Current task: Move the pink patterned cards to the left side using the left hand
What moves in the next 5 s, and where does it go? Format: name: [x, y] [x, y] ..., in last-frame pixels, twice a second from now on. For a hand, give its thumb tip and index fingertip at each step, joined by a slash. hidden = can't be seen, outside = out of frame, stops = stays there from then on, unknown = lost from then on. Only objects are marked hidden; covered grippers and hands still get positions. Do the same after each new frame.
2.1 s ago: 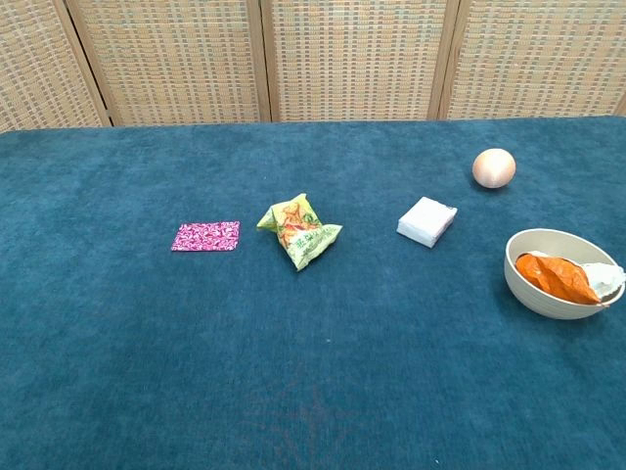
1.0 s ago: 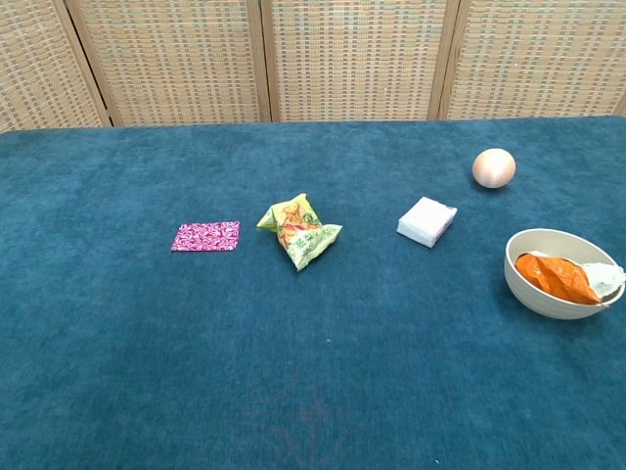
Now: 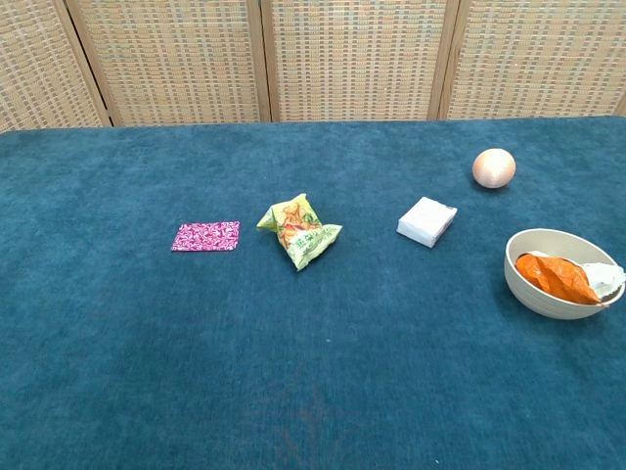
pink patterned card: [205, 237] [205, 237] [205, 237] [205, 237] [205, 237] [203, 237] [182, 237] [124, 238] [91, 238] [75, 238] hidden
pink patterned card: [205, 237] [205, 237] [205, 237] [205, 237] [205, 237] [204, 237] [193, 237] [187, 237] stops
left robot hand: outside [11, 215]/[82, 192] [111, 231]/[160, 213] [144, 234]/[186, 220] [171, 245]/[209, 232] [177, 257]/[214, 242] [152, 259]/[190, 242] [91, 260]/[133, 242] [84, 248]/[129, 229] [116, 226]/[164, 209] [150, 235]/[190, 220]

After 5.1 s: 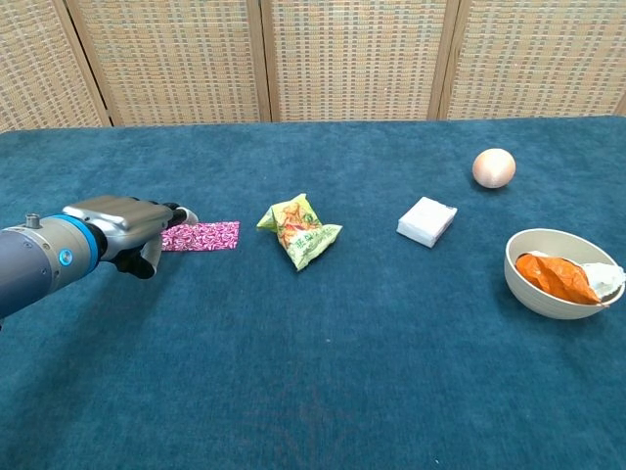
pink patterned card: [187, 237] [187, 237] [176, 245] [156, 265] [136, 285] stops
left robot hand: [156, 237]/[196, 222] [161, 242]/[195, 231] [149, 260]/[186, 242] [121, 281]/[164, 261] [94, 285]/[144, 252] [103, 225]/[141, 161] [115, 212]/[143, 150] [142, 229]/[164, 174] [163, 245]/[182, 194] [180, 250]/[195, 202] [193, 251]/[205, 207]

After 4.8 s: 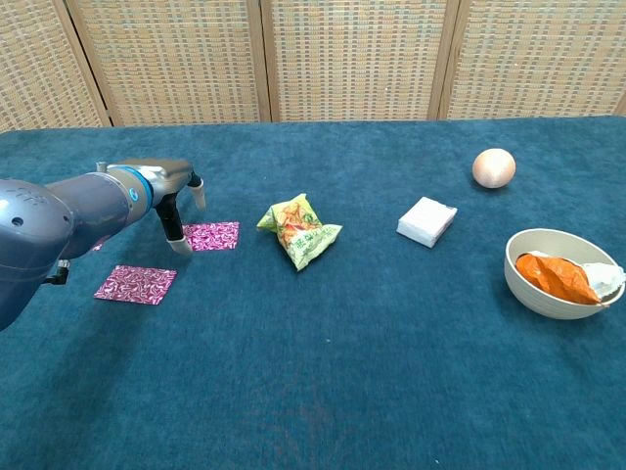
left robot hand: [190, 252]/[202, 207] [198, 250]/[208, 209] [195, 249]/[205, 207] [195, 253]/[204, 214] [195, 253]/[203, 216] [195, 254]/[203, 218] [195, 255]/[203, 222] stops

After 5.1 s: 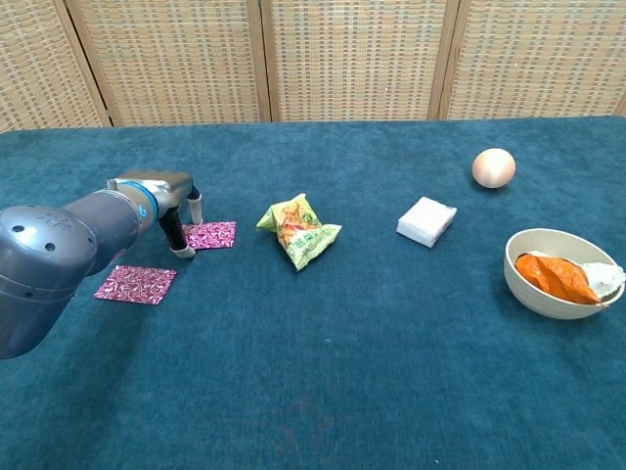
pink patterned card: [203, 236] [193, 227] [166, 210] [99, 194] [22, 197] [17, 214] [44, 230] [52, 247] stops
left robot hand: [193, 255]/[199, 223] [181, 244]/[187, 215] [152, 224]/[161, 198] [87, 208]/[98, 181] [18, 214]/[22, 183] [11, 230]/[16, 198] [29, 246]/[43, 212] [44, 246]/[56, 209] [51, 252]/[69, 211] [70, 292]/[101, 245] [89, 307]/[121, 259]

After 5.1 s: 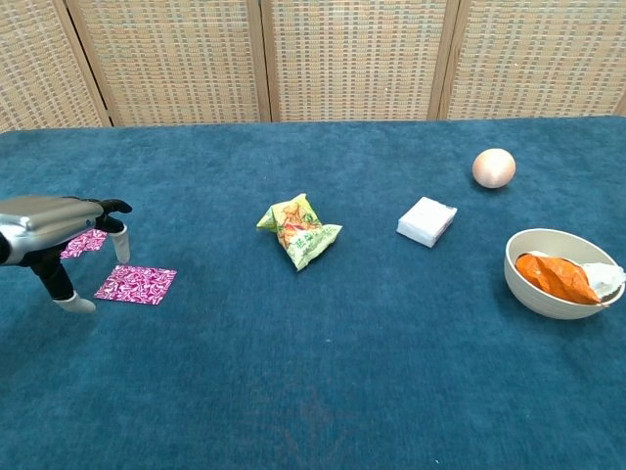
left robot hand: [93, 308]/[124, 261] [103, 300]/[130, 254] [107, 299]/[135, 250] [110, 305]/[139, 252] [117, 304]/[143, 252] [122, 305]/[149, 253] [124, 305]/[149, 256] [125, 305]/[148, 260] [125, 306]/[147, 263] stops

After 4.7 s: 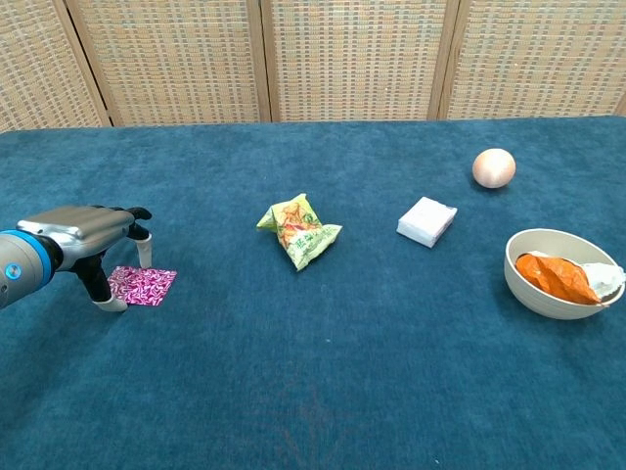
pink patterned card: [137, 286] [137, 286] [137, 286] [131, 276] [114, 259] [77, 237] [46, 227] [44, 228] [51, 243] stops
left robot hand: [125, 307]/[146, 267] [126, 307]/[146, 267] [126, 307]/[146, 267] [122, 296]/[141, 258] [107, 279]/[125, 243] [73, 255]/[88, 221] [44, 245]/[54, 213] [42, 246]/[51, 214] [46, 250]/[57, 210] [60, 244]/[73, 178] outside

